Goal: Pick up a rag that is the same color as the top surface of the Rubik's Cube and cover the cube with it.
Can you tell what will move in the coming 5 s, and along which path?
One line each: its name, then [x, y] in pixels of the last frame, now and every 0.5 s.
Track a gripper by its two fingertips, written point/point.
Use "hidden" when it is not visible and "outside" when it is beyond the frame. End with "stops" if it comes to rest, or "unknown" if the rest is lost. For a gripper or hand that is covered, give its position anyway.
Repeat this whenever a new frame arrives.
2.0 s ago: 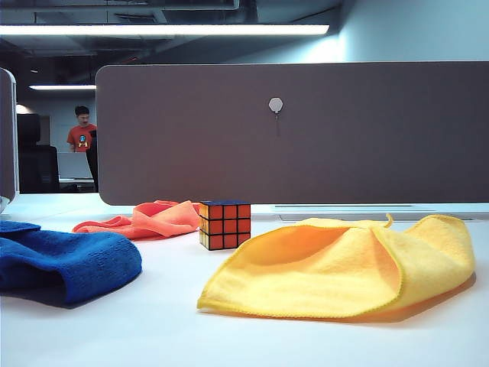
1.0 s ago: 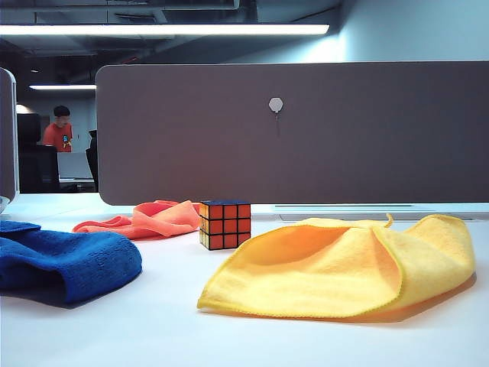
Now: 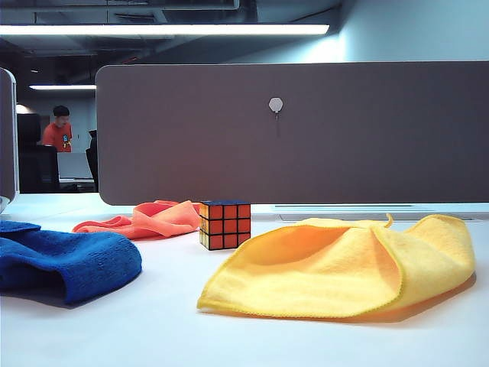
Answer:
robot's left gripper: outside outside outside outside outside outside outside [40, 17]/[41, 17] [2, 108]/[17, 102] outside/[21, 149] outside/[30, 203]
robot's right gripper: outside outside outside [362, 4]/[362, 4] [340, 22]/[340, 22] [326, 14]/[326, 14] [317, 9]/[317, 9] [322, 16]/[322, 16] stops

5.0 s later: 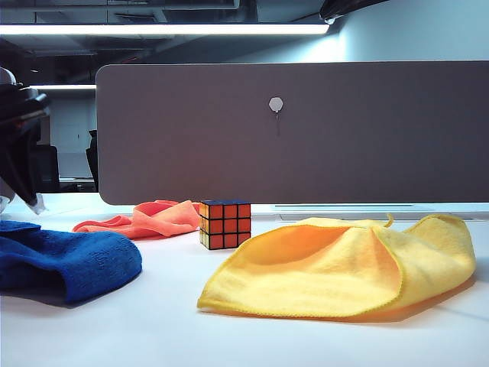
blue rag: [58, 262] [58, 262] [58, 262] [60, 262] [70, 253] [94, 224] [164, 176] [181, 186] [220, 192] [239, 194] [229, 212]
robot's left gripper: outside/[31, 204] outside/[28, 190] outside/[22, 224] outside/[5, 234] [30, 227]/[32, 226] [99, 143]/[100, 142] [165, 94]/[167, 93] [220, 106]/[221, 105] [254, 129]/[255, 128] [298, 138]/[301, 136] [287, 132]/[331, 93]
robot's right gripper: [322, 16]/[322, 16] [323, 16]/[323, 16] [323, 16]/[323, 16] [323, 17]/[323, 17] [323, 17]/[323, 17] [323, 17]/[323, 17] [319, 36]/[319, 36] [318, 42]/[318, 42] [317, 40]/[317, 40] [322, 41]/[322, 41] [322, 41]/[322, 41]

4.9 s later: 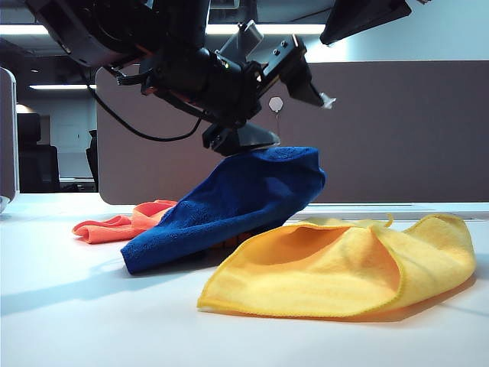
blue rag: [230, 209] [225, 226] stops
robot's left gripper: [282, 138]/[326, 101] [300, 103]/[341, 60] [255, 103]/[299, 77] [167, 102]/[207, 81] [141, 89]/[175, 75] [136, 63]/[136, 63] [102, 45]/[103, 44] [78, 48]/[80, 48] [27, 46]/[28, 46] [3, 67]/[5, 67] outside
robot's right gripper: [322, 41]/[322, 41] [322, 40]/[322, 40] [322, 39]/[322, 39] outside outside outside outside outside outside outside outside

